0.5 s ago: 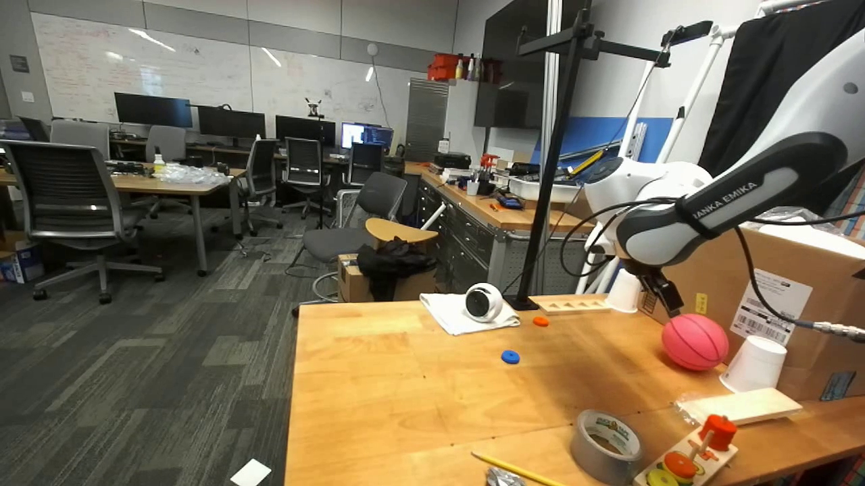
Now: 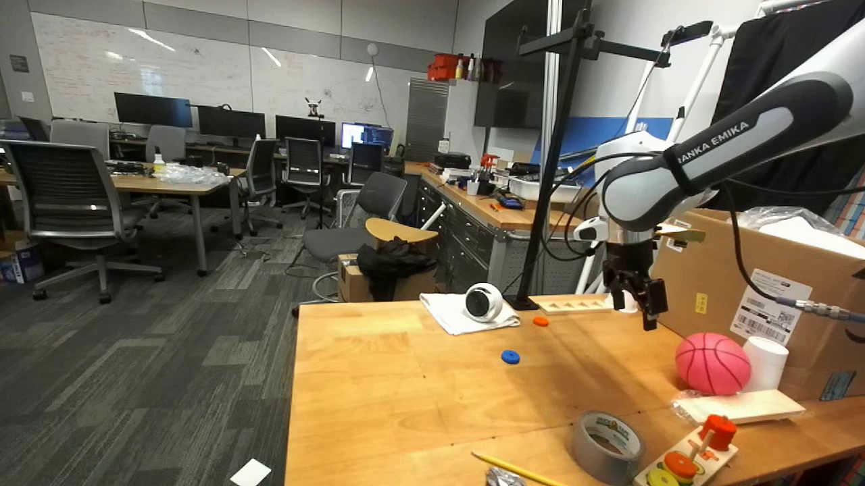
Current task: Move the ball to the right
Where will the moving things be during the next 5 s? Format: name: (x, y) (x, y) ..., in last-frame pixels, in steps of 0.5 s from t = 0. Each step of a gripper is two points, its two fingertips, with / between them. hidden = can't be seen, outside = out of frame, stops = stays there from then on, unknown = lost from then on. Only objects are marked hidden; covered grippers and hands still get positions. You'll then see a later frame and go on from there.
gripper: (621, 309)/(650, 328) (665, 334)/(709, 342) (703, 361)/(749, 365) (714, 386)/(759, 387) (679, 360)/(720, 368) (649, 333)/(684, 350) (664, 329)/(697, 351) (658, 319)/(689, 341) (690, 321)/(723, 341) (759, 334)/(796, 350) (772, 353)/(811, 363)

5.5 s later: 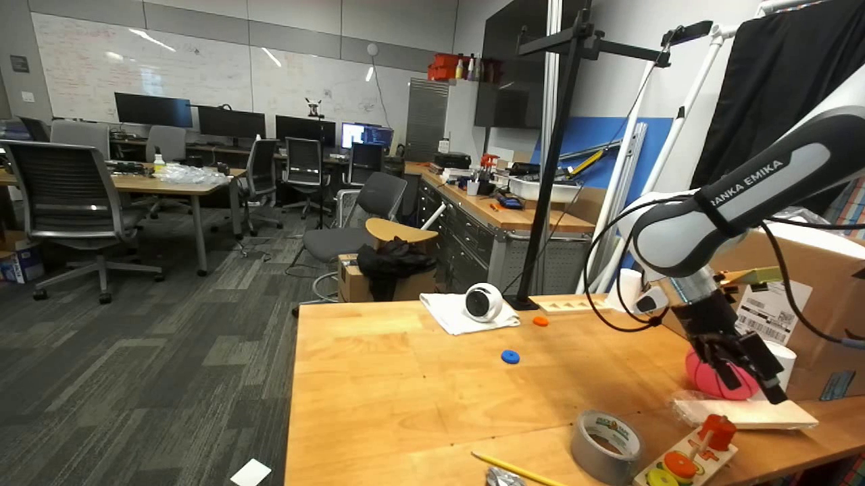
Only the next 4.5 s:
pink toy basketball: (723, 370) (722, 370) (720, 368) (704, 356) (700, 356) (693, 354) (681, 348) (688, 343) (686, 335) (683, 327)
gripper: (738, 387)/(780, 400) (746, 391)/(792, 405) (721, 377)/(770, 393) (684, 339)/(731, 354) (675, 336)/(718, 356) (663, 336)/(699, 360) (648, 334)/(681, 359) (661, 322)/(695, 346) (685, 256)/(721, 275) (679, 259)/(708, 286)

